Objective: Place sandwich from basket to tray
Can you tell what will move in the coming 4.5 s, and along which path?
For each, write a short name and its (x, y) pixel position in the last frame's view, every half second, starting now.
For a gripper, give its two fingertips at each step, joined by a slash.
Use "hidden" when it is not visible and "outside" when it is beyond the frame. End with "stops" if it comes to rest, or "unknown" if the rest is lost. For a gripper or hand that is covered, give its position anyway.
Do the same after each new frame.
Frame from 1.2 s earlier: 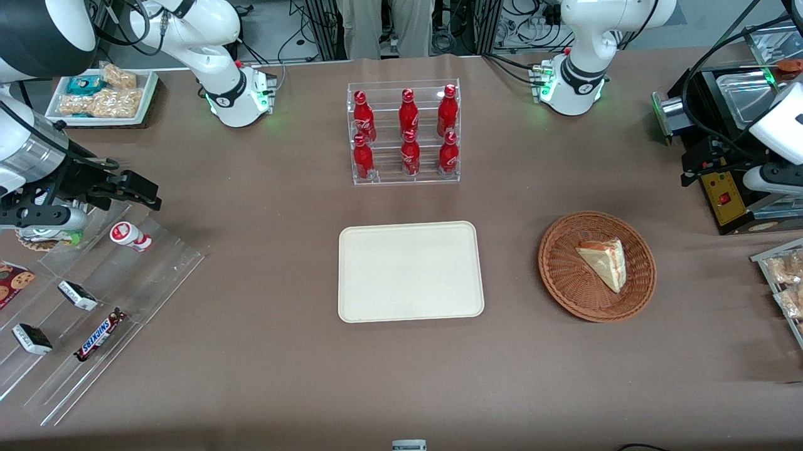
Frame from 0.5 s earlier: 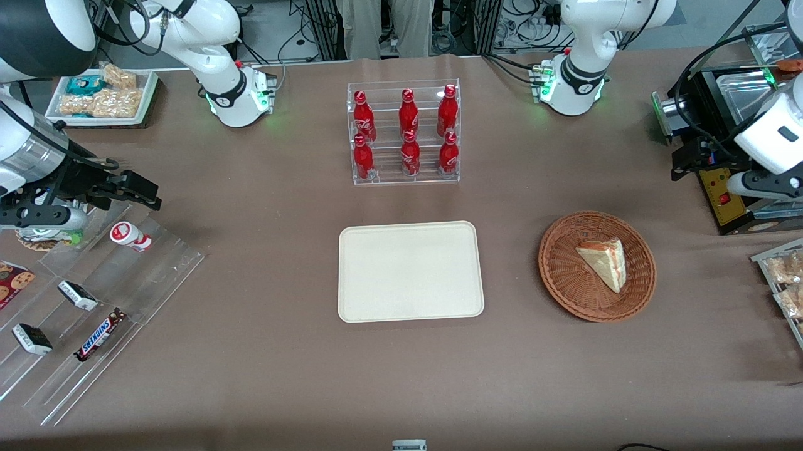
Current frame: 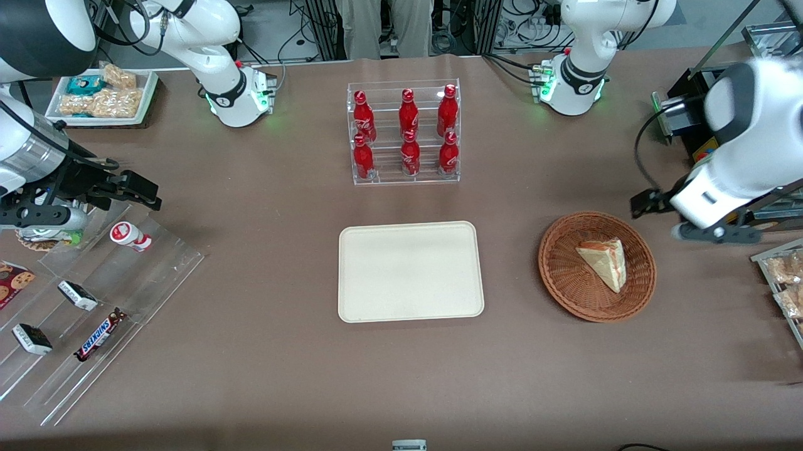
triangular sandwich: (605, 263) (605, 263) (605, 263) (568, 265) (504, 269) (439, 273) (410, 274) stops
right gripper: (693, 238)/(728, 241) (643, 254)/(669, 249) (627, 264)/(647, 254) (581, 268)/(600, 261) (507, 267)/(527, 263) (434, 266)/(454, 265) (409, 265)/(431, 263) (420, 263)/(445, 260) (505, 272)/(533, 267) (652, 271)/(683, 266)

